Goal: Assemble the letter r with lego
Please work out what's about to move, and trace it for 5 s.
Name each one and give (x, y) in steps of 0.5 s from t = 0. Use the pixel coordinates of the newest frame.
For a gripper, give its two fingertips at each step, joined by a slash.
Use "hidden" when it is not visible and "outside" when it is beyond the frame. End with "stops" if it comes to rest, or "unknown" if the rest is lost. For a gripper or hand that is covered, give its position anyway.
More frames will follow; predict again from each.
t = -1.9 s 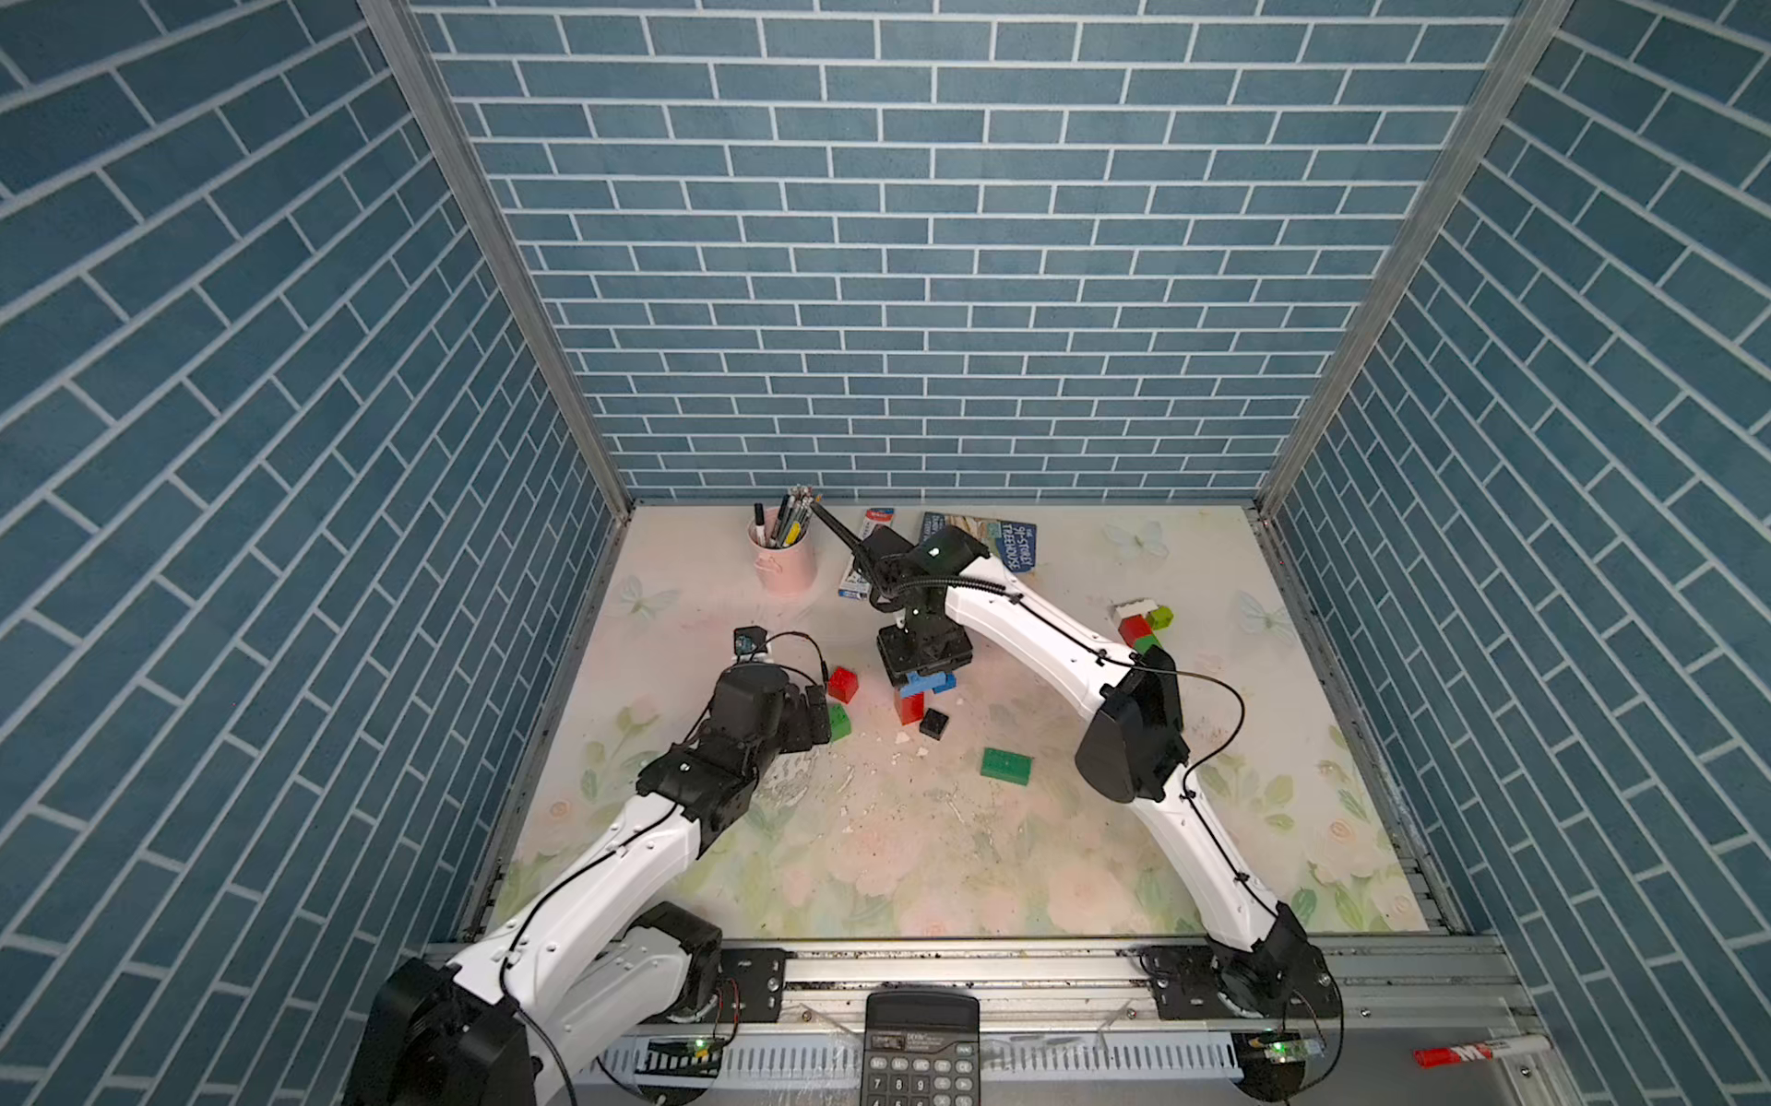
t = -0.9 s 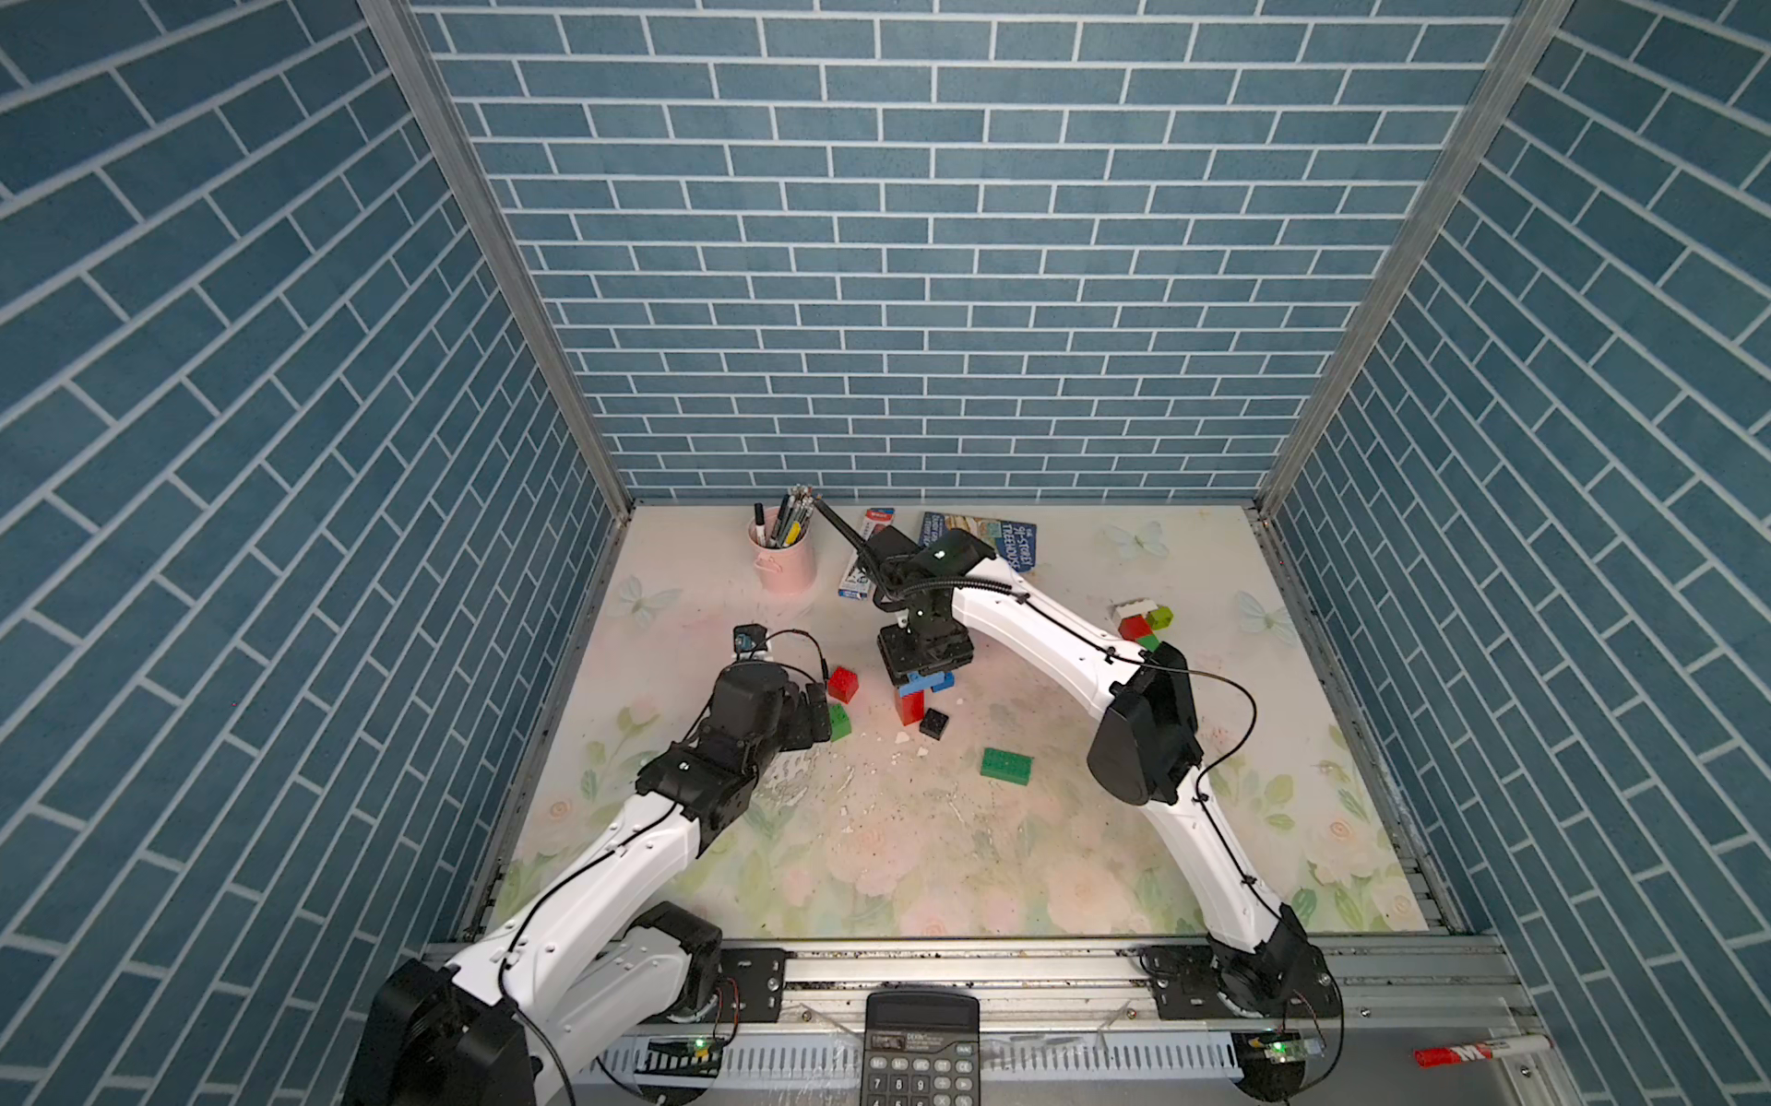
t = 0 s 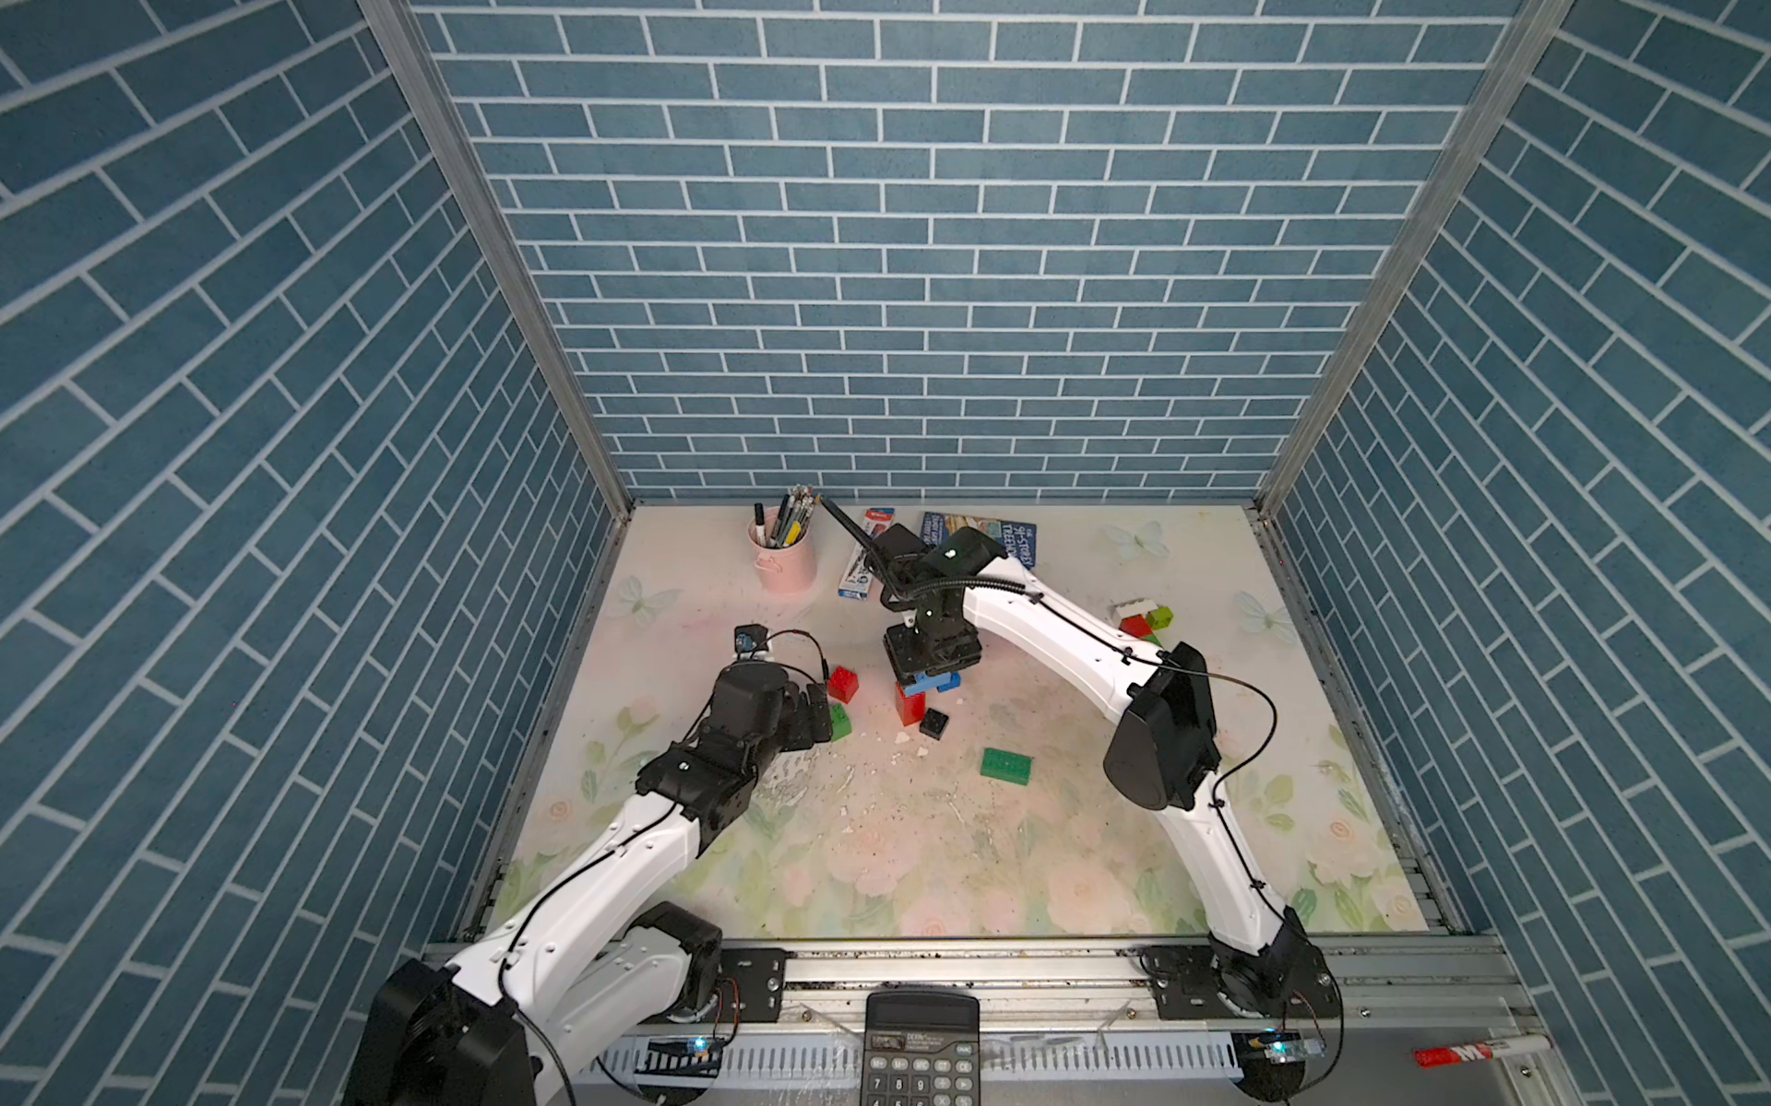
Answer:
robot's left gripper: (759, 698)/(824, 691) (762, 698)/(827, 691) (762, 698)/(827, 691) (766, 695)/(831, 688) (776, 696)/(841, 691) (785, 701)/(849, 697) stops

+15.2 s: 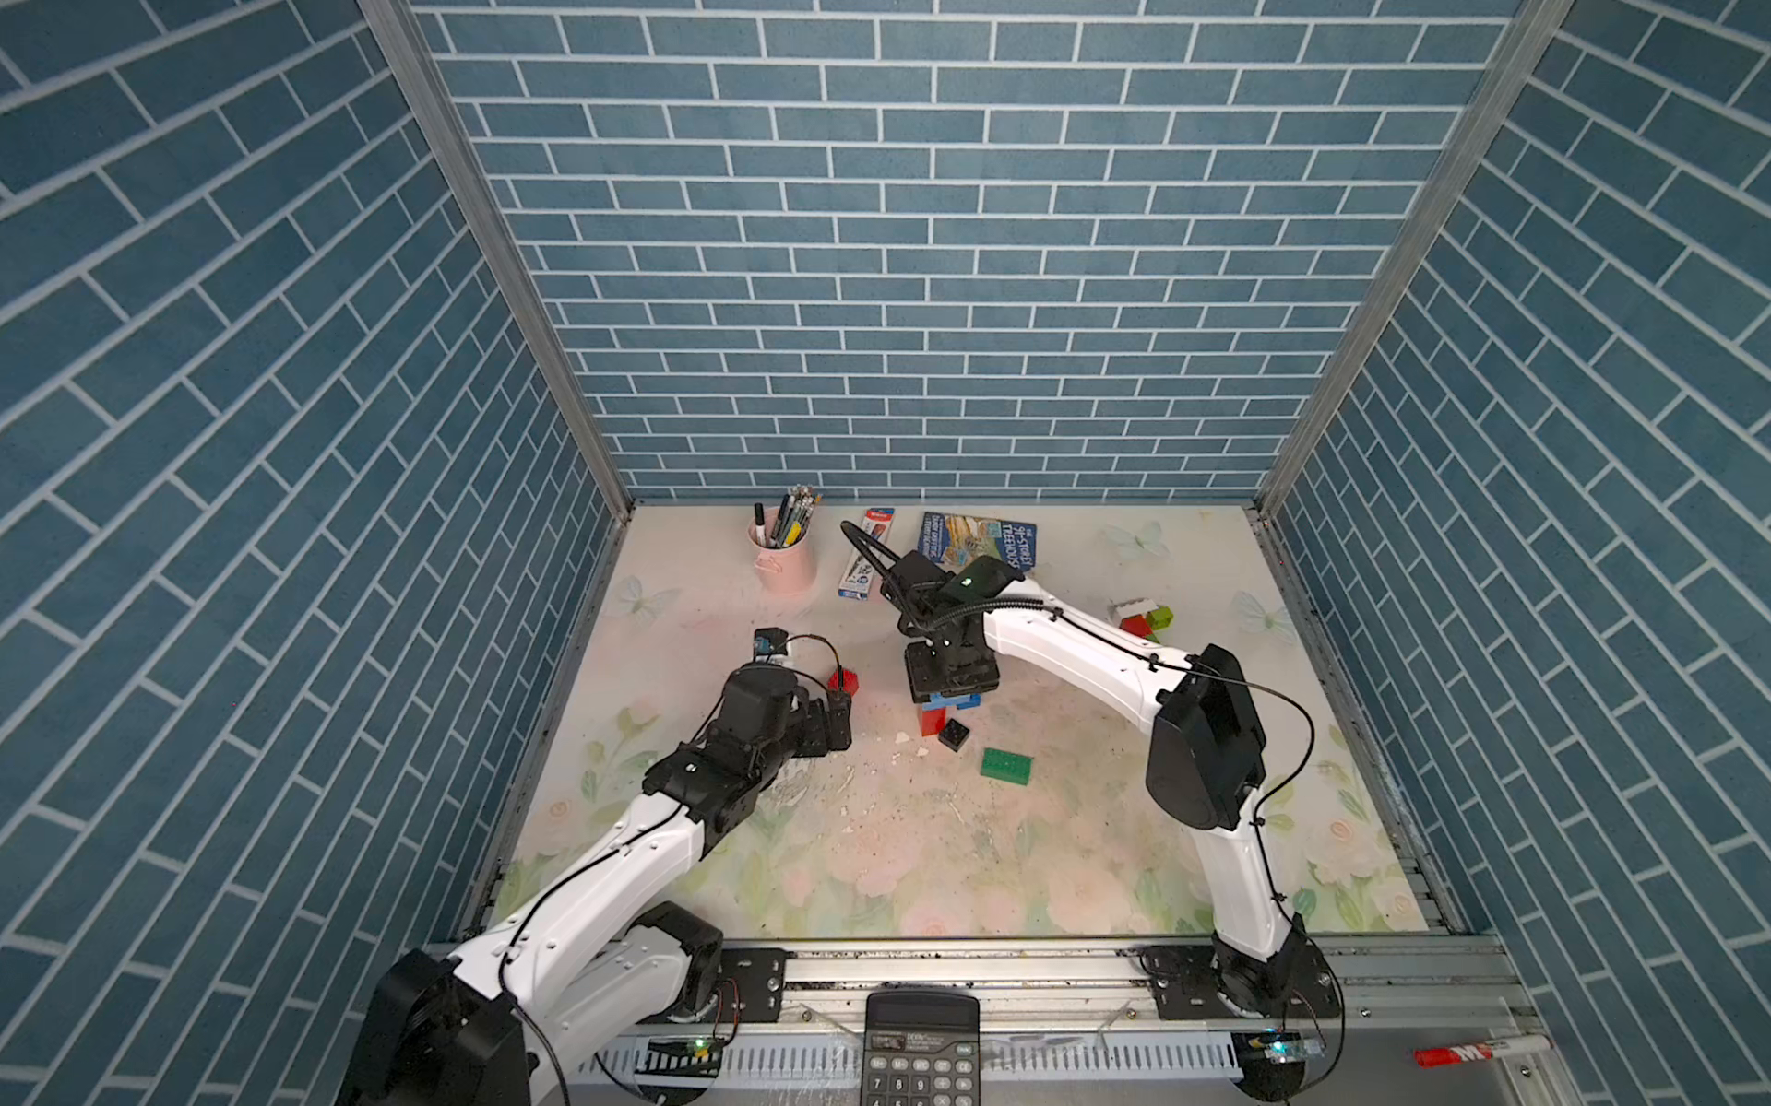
robot's left gripper: (784, 702)/(850, 699) (784, 705)/(850, 701) (779, 702)/(846, 698) (773, 695)/(841, 691) (773, 695)/(842, 691) (772, 696)/(841, 692) (772, 698)/(841, 695) (791, 695)/(858, 698) (880, 677)/(927, 704) (907, 681)/(946, 713) (916, 677)/(947, 704)
robot's right gripper: (924, 698)/(968, 690) (923, 702)/(967, 692) (921, 697)/(965, 688) (918, 692)/(961, 682) (915, 686)/(959, 676) (914, 690)/(959, 678) (901, 697)/(967, 677) (929, 676)/(998, 655) (1000, 712)/(1067, 700) stops

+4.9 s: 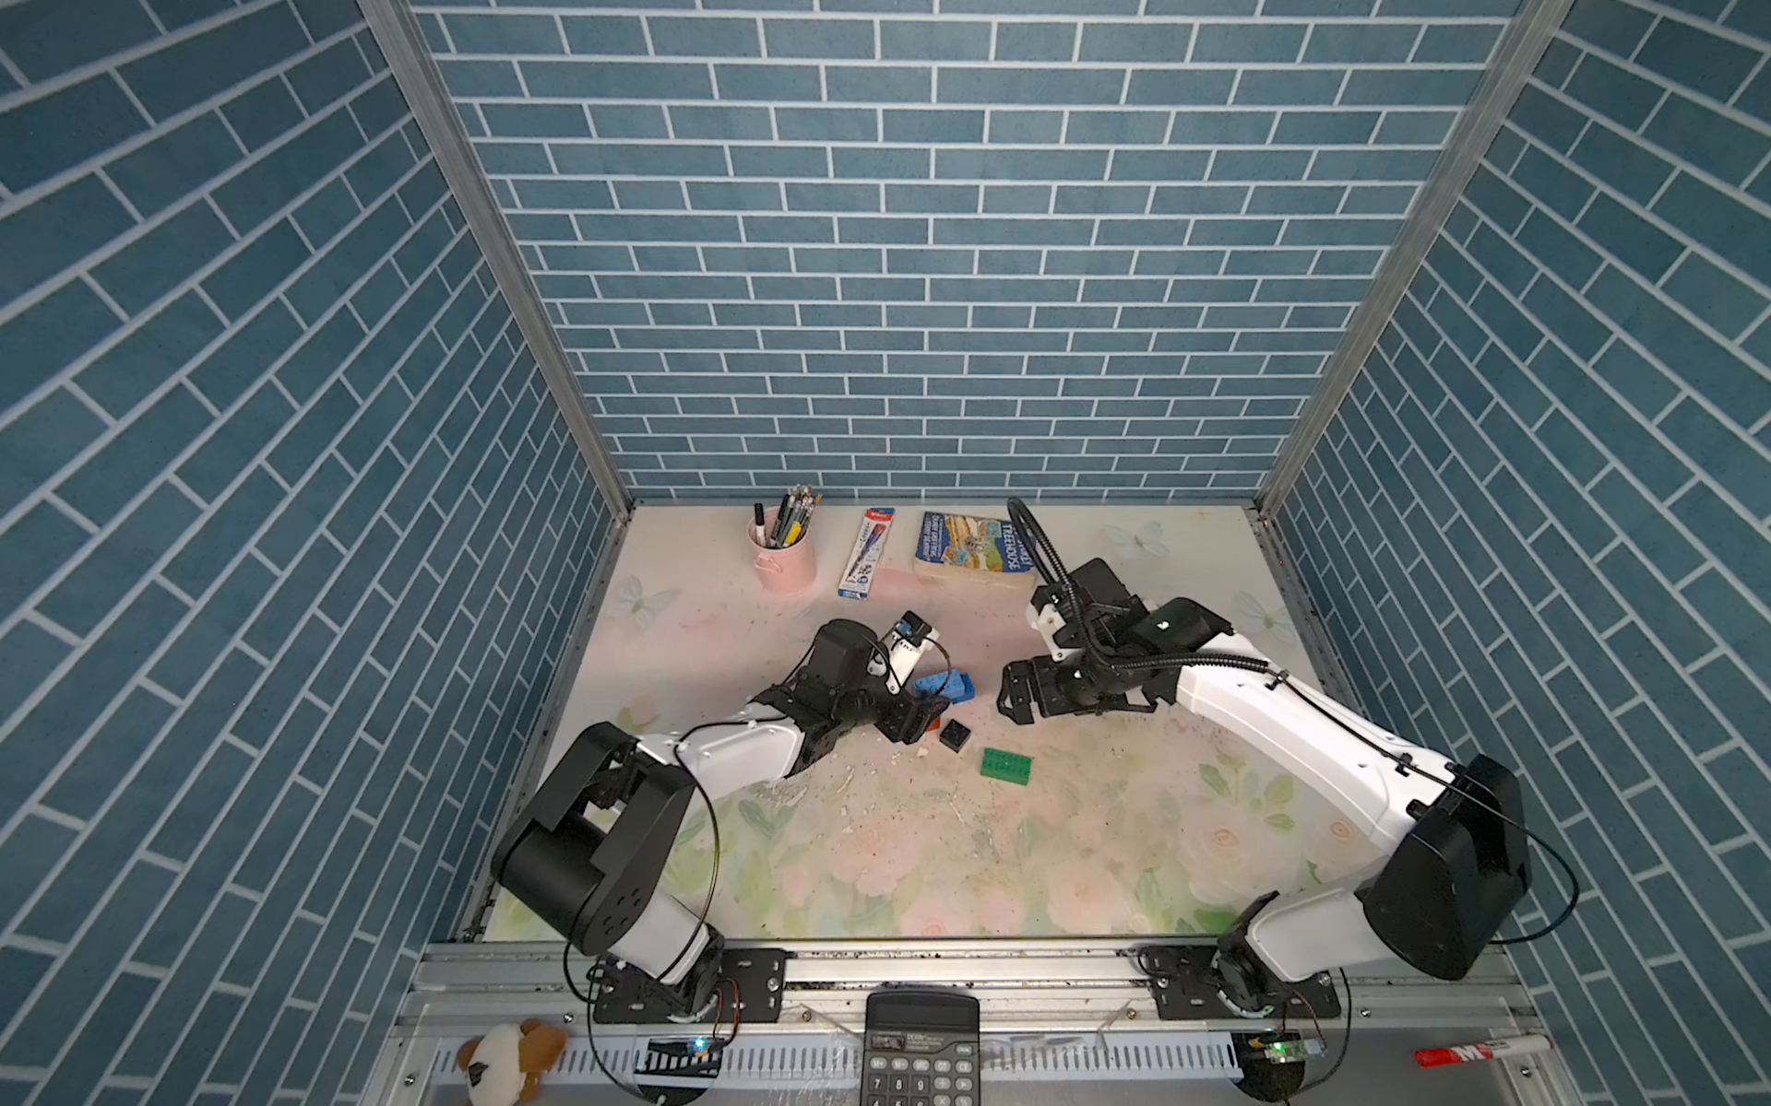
blue lego piece: (944, 686) (944, 680) (952, 641) (971, 613) (986, 599) (979, 604) (964, 621) (957, 629) (962, 626) (965, 634) (970, 638)
tall red lego stack: (927, 713) (930, 713) (942, 676) (970, 651) (992, 638) (992, 641) (984, 653) stops
robot's left gripper: (915, 674)/(948, 704) (924, 681)/(943, 698) (931, 660)/(947, 673) (955, 615)/(971, 622) (972, 608)/(986, 607) (971, 619)/(985, 615) (960, 638)/(973, 632) (946, 647)/(957, 637) (949, 644)/(960, 631) stops
robot's right gripper: (1001, 705)/(1066, 697) (1002, 705)/(1067, 697) (1004, 703)/(1070, 695) (1038, 711)/(1106, 704) (1025, 715)/(1082, 706) (1001, 689)/(1054, 672) (1014, 678)/(1069, 661) (1027, 679)/(1084, 664) (1041, 682)/(1100, 668) (1048, 693)/(1107, 679) (1048, 694)/(1109, 680)

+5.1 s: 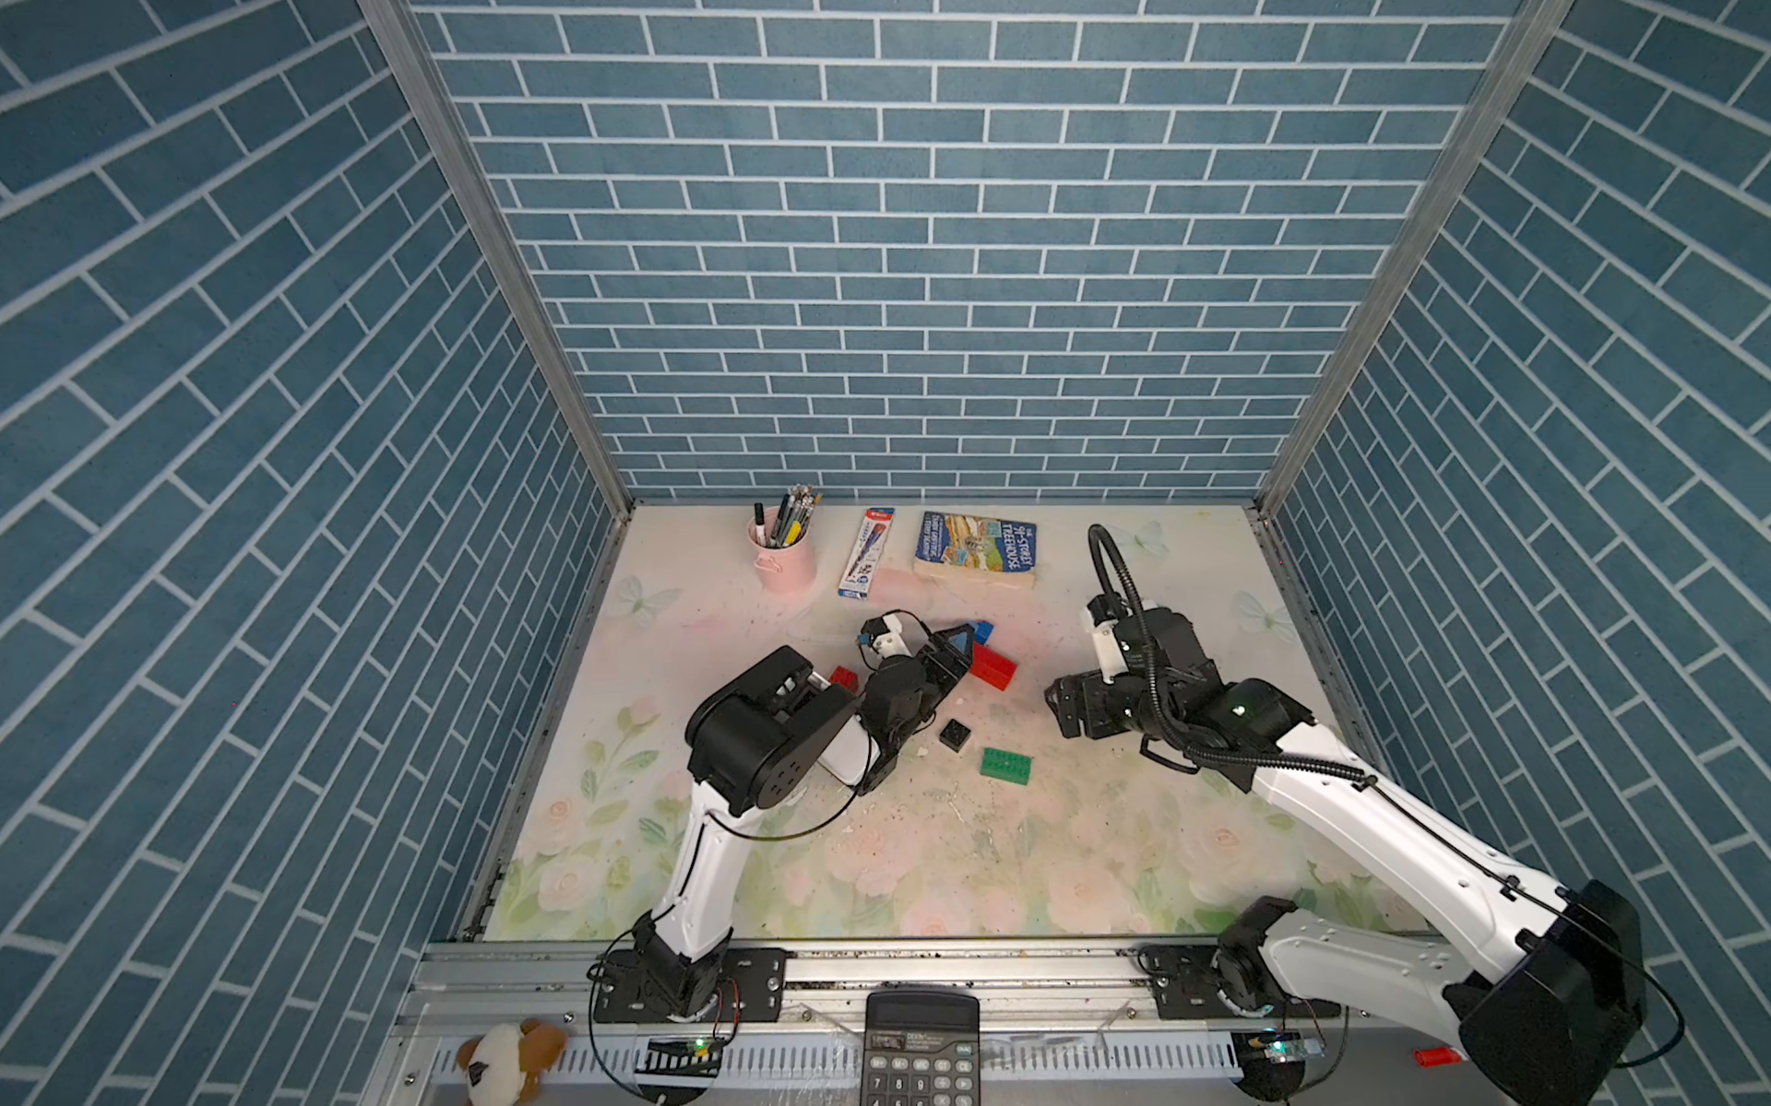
blue lego piece: (971, 639) (975, 633) (977, 633) (979, 633) (993, 636) (1007, 641) stops
robot's left gripper: (951, 654)/(971, 629) (946, 647)/(975, 616) (941, 654)/(973, 622) (952, 664)/(981, 636) (966, 640)/(994, 613) (960, 645)/(990, 617) (952, 662)/(986, 635) (842, 662)/(902, 647) (821, 689)/(885, 677) (876, 694)/(941, 690) (895, 720)/(951, 726)
robot's right gripper: (1048, 695)/(1109, 681) (1051, 699)/(1113, 685) (1053, 696)/(1116, 685) (1056, 695)/(1118, 685) (1060, 695)/(1122, 686) (1065, 692)/(1128, 685) (1064, 690)/(1127, 683) (1024, 707)/(1082, 698) (1022, 647)/(1084, 646) (1080, 715)/(1136, 715) (1066, 681)/(1117, 692)

